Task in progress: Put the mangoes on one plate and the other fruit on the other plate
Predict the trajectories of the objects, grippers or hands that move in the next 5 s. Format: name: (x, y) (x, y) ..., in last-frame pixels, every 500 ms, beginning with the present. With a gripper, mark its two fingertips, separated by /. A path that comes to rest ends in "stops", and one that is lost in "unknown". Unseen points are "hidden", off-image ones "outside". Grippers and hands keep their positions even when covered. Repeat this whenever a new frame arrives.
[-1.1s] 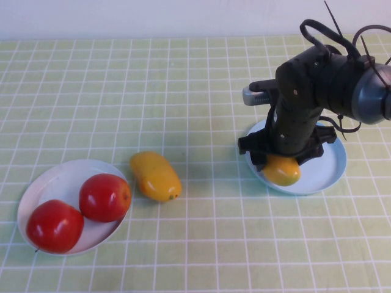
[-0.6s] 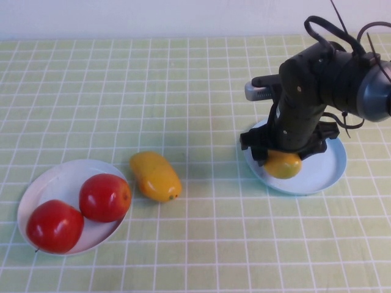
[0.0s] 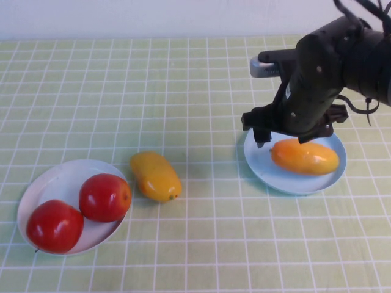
orange mango: (305, 157) (307, 163) (309, 170) stops
yellow mango with green tip: (155, 176) (155, 176) (155, 176) (155, 176) (156, 176) (158, 175) (166, 156) (205, 99) (239, 104) (273, 110) (299, 116)
robot's right gripper: (261, 141)/(296, 139) (167, 154)/(196, 135) (141, 159)/(164, 145) (139, 159)/(173, 135) (130, 166)/(162, 143) (137, 186)/(167, 163) (143, 178)/(167, 160) (200, 84)/(229, 65) (276, 121)/(303, 101) (295, 119)/(306, 89) (290, 142)/(298, 115)

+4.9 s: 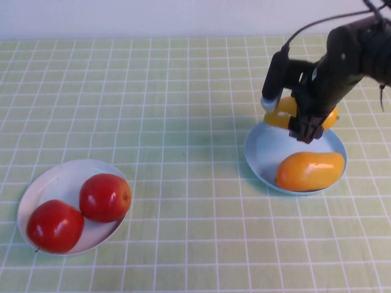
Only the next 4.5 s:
yellow mango with green tip: (301, 114) (291, 124) (288, 134) stops
robot's right gripper: (294, 133)/(303, 105) (284, 143)/(294, 116) (283, 137)/(295, 106) (304, 76)/(305, 74) (329, 122)/(330, 122) (353, 156)/(353, 156) outside outside outside outside

